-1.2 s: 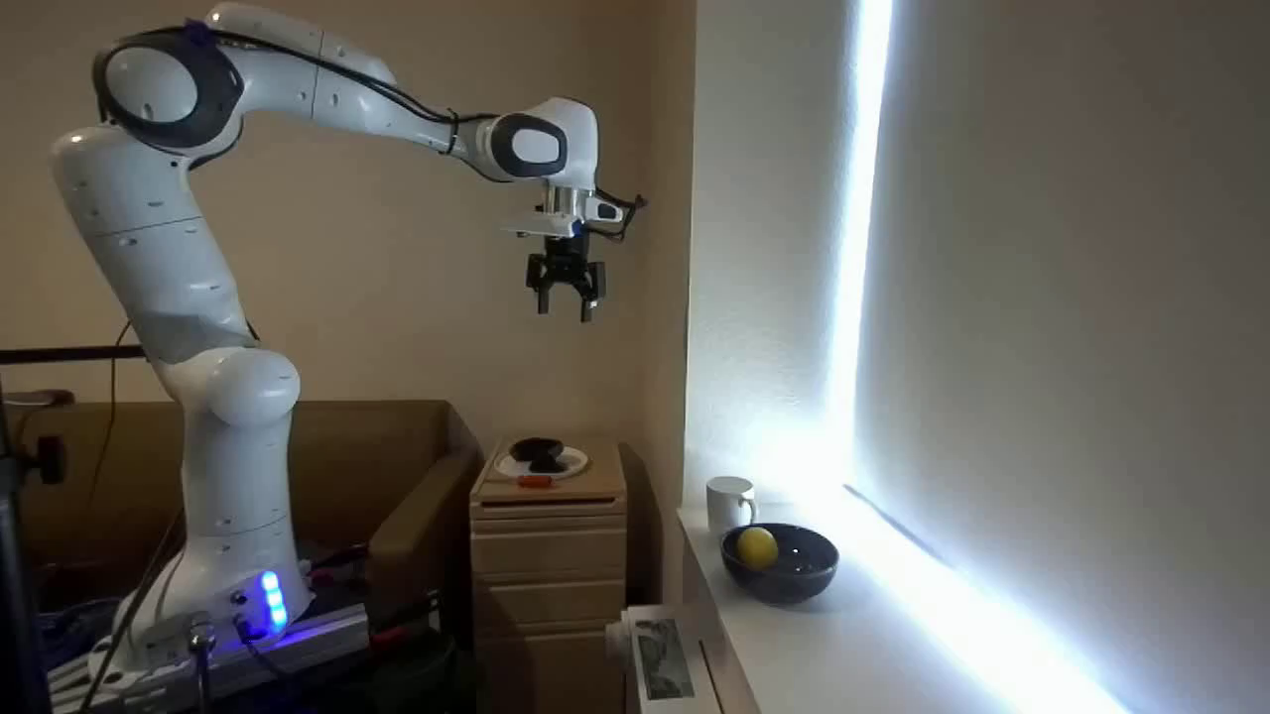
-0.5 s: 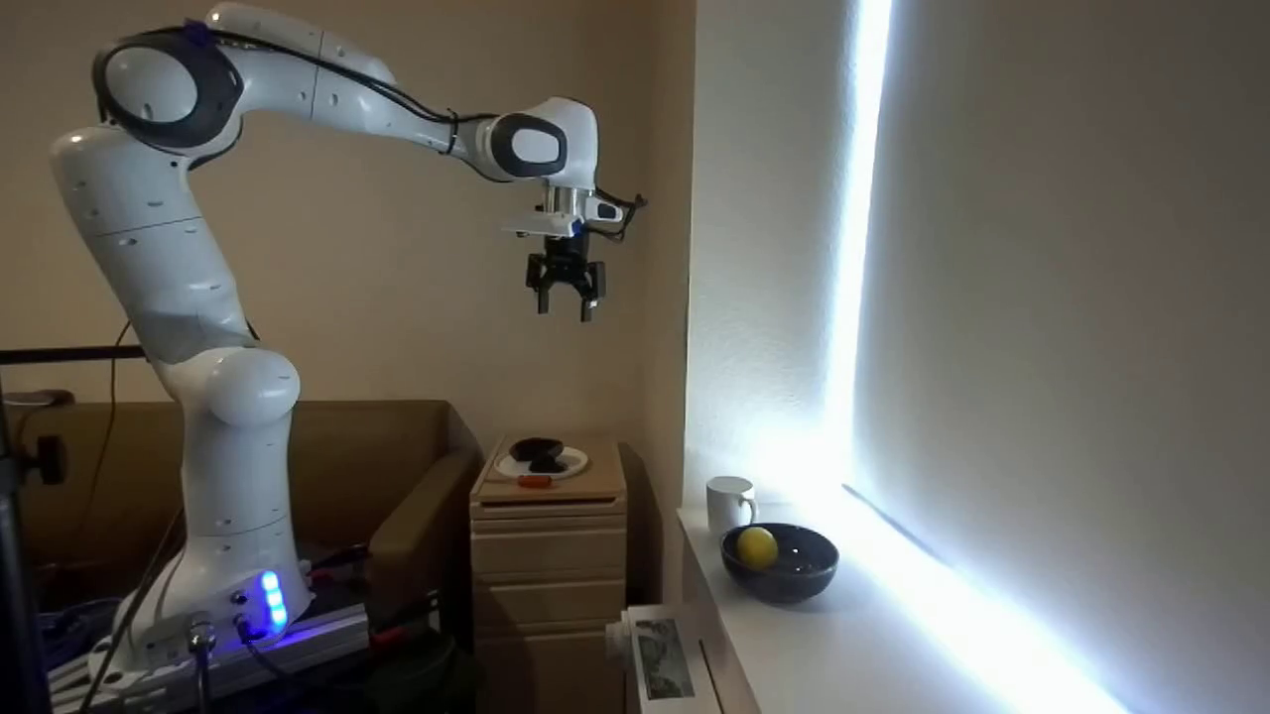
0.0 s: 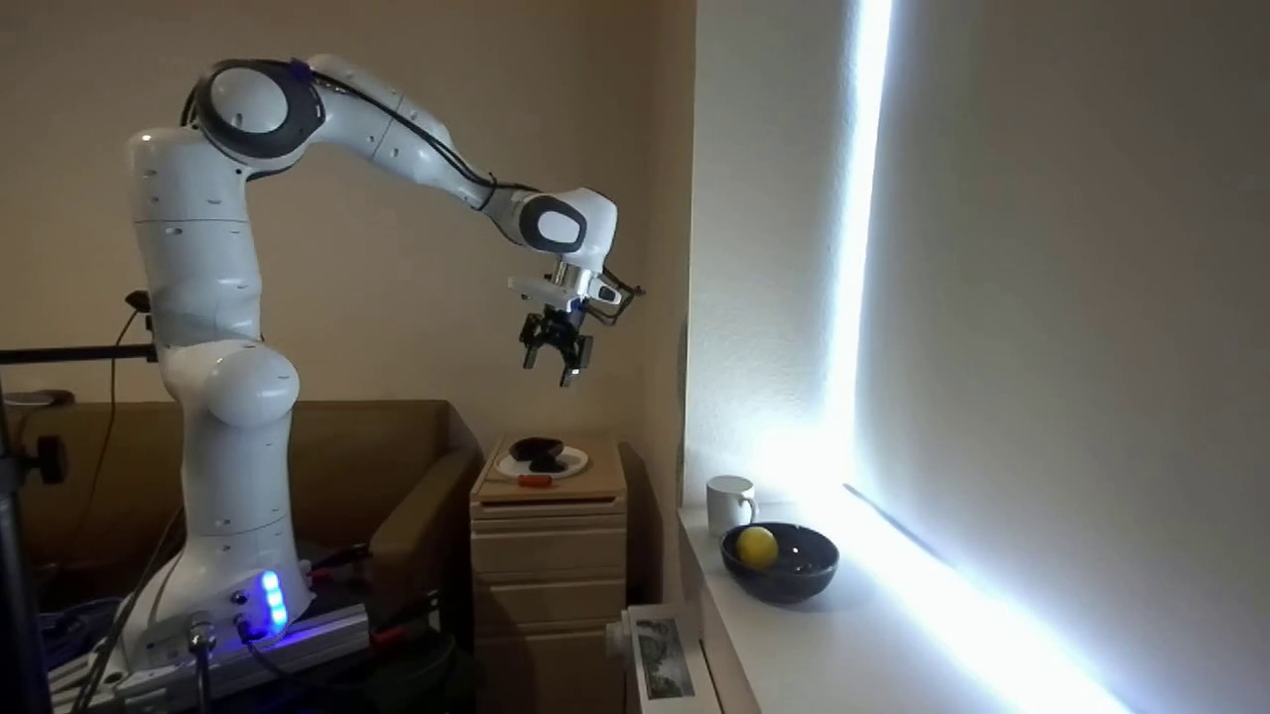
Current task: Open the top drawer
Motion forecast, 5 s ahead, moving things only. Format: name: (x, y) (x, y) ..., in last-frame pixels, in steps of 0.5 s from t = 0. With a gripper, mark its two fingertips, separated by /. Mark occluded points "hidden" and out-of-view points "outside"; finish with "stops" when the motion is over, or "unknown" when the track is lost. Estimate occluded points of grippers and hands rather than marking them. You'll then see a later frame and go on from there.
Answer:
gripper: (564, 387)/(530, 371) (545, 415)/(514, 396) (540, 422)/(508, 403) (551, 447)/(516, 436) (556, 424)/(524, 413) (538, 460)/(510, 449) (529, 480)/(505, 467) (526, 495)/(513, 474) (532, 505)/(521, 483) stops

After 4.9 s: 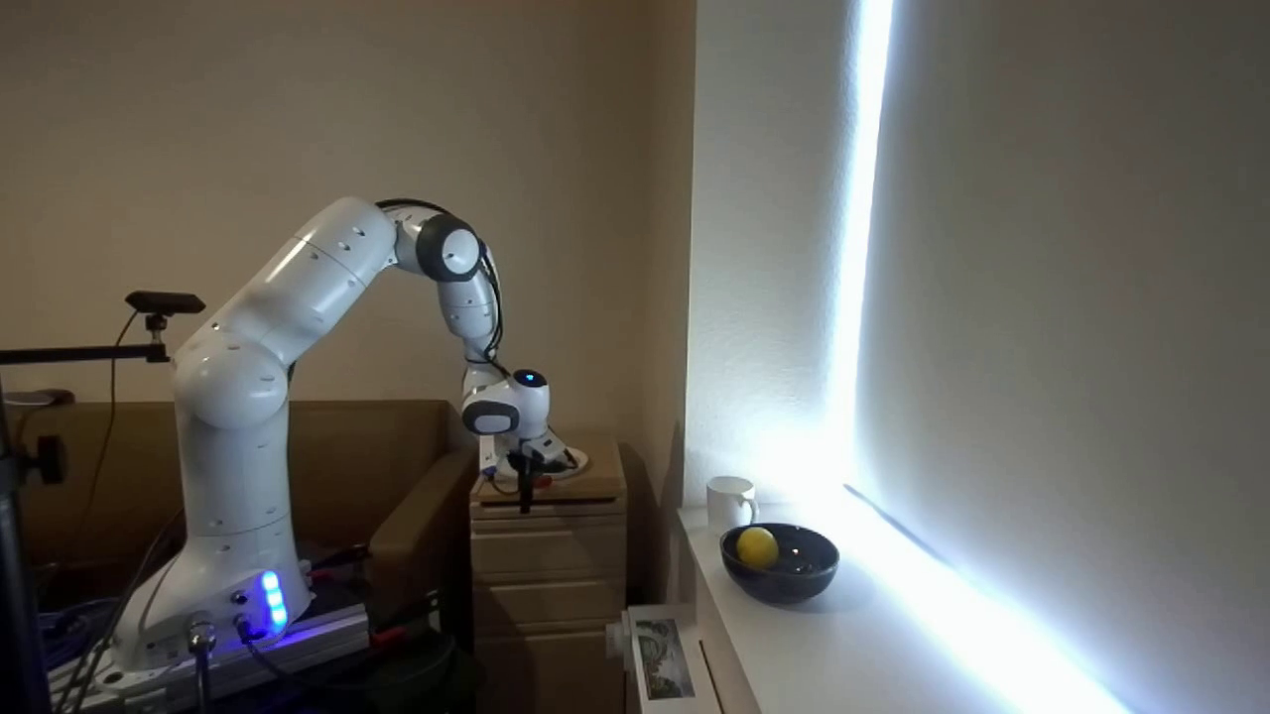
gripper: (526, 512)/(523, 487) (526, 526)/(524, 502) (522, 540)/(524, 514) (522, 539)/(524, 513) (519, 524)/(520, 498) (519, 527)/(520, 501) (524, 532)/(527, 505) (538, 535)/(537, 507) (541, 537)/(538, 508) (534, 539)/(539, 510) (526, 558)/(536, 530)

